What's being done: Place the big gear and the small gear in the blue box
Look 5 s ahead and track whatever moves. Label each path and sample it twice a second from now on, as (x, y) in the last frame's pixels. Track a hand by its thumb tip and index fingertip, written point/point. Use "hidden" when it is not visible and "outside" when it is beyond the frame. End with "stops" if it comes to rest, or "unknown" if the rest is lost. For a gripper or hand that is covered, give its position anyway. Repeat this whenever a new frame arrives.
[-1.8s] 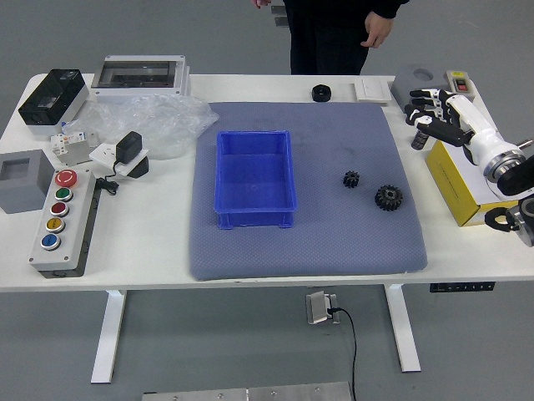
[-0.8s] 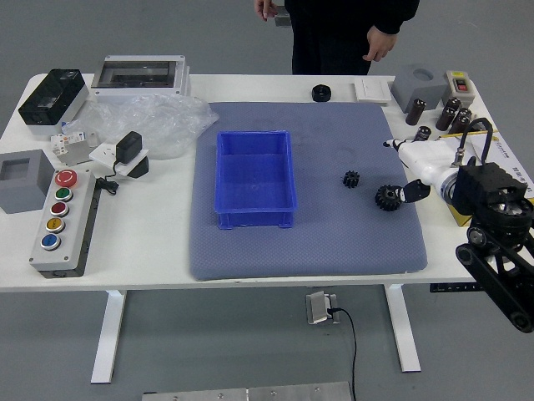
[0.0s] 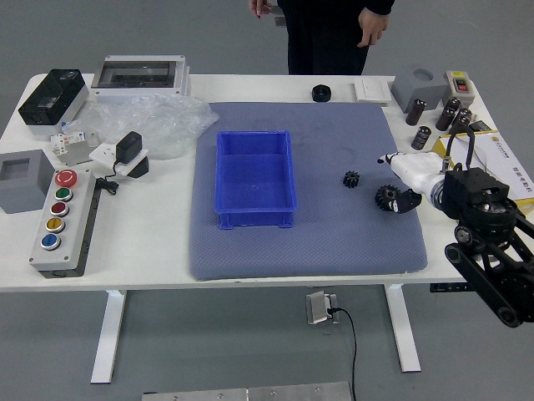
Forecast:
big black gear: (389, 197) (389, 197) (389, 197) (389, 197) (389, 198) (388, 196) (384, 173) (357, 125) (302, 110) (257, 148) (247, 168)
white five-fingered robot hand: (390, 205)/(378, 161) (387, 211)/(376, 170) (390, 213)/(382, 175) (387, 214)/(381, 182) (387, 214)/(383, 185) (384, 209)/(384, 183) (379, 185)/(381, 159) (353, 142)/(356, 109) (299, 128)/(300, 93) (255, 163)/(254, 130) (247, 177)/(241, 140)
human hand on the left: (270, 11)/(259, 18) (278, 7)/(266, 16) (298, 20)/(286, 28) (302, 17)/(292, 27) (284, 13)/(278, 23) (291, 10)/(285, 20) (312, 10)/(315, 21) (317, 6)/(327, 16) (317, 3)/(327, 9) (331, 5)/(340, 12) (335, 4)/(348, 26)
human hand on the right: (358, 45)/(370, 46) (371, 49)/(383, 50) (390, 68)/(399, 73) (388, 72)/(396, 75) (367, 60)/(377, 64) (314, 22)/(316, 32) (297, 3)/(288, 14) (293, 1)/(282, 9) (293, 1)/(283, 11) (308, 2)/(298, 18) (319, 3)/(304, 25)

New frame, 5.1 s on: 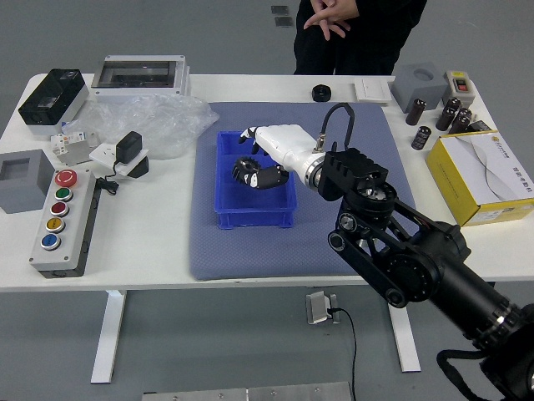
big black gear: (246, 170) (235, 206) stops
white five-fingered robot hand: (247, 178)/(240, 140) (252, 176)/(254, 131) (305, 182)/(309, 153) (328, 188)/(332, 165) (337, 183)/(339, 164) (341, 179)/(343, 162) (345, 180)/(346, 164) (348, 185)/(347, 169) (345, 188)/(345, 172) stops
human hand on the left: (335, 4)/(350, 29) (340, 7)/(354, 37) (336, 19)/(350, 44) (336, 24)/(351, 44) (347, 24)/(361, 45) (353, 21)/(366, 44) (351, 20)/(363, 43) (336, 20)/(351, 43) (324, 24)/(341, 45) (326, 27)/(341, 46) (332, 27)/(347, 48)
human hand on the right: (320, 3)/(305, 27) (326, 4)/(307, 29) (319, 14)/(304, 44) (316, 21)/(306, 54) (327, 18)/(316, 50) (333, 15)/(319, 46) (331, 13)/(317, 45) (316, 15)/(305, 46) (304, 20)/(296, 51) (305, 24)/(296, 53) (312, 23)/(301, 49)

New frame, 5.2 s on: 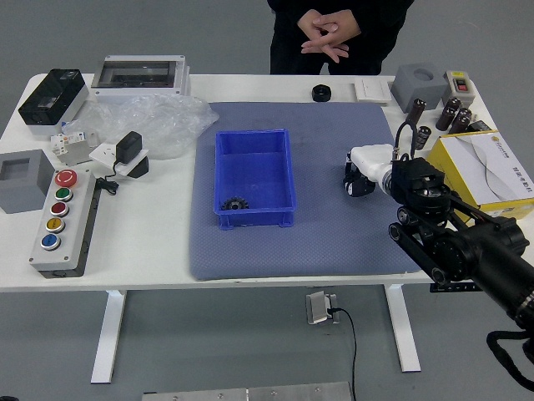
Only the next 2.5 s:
small black gear: (352, 178) (354, 169) (325, 133) (275, 128) (257, 157) (270, 161)
white five-fingered robot hand: (348, 186)/(347, 173) (350, 176)/(350, 163) (324, 143)/(321, 124) (274, 140)/(269, 118) (247, 159)/(245, 133) (260, 145)/(266, 110)
human hand on the left: (335, 26)/(349, 48) (335, 20)/(350, 46) (330, 22)/(345, 46) (318, 27)/(333, 48) (312, 30)/(325, 52) (313, 28)/(323, 57)
human hand on the right: (315, 22)/(302, 47) (316, 13)/(301, 36) (310, 16)/(297, 39) (297, 22)/(286, 47) (291, 27)/(280, 53) (292, 25)/(282, 54)

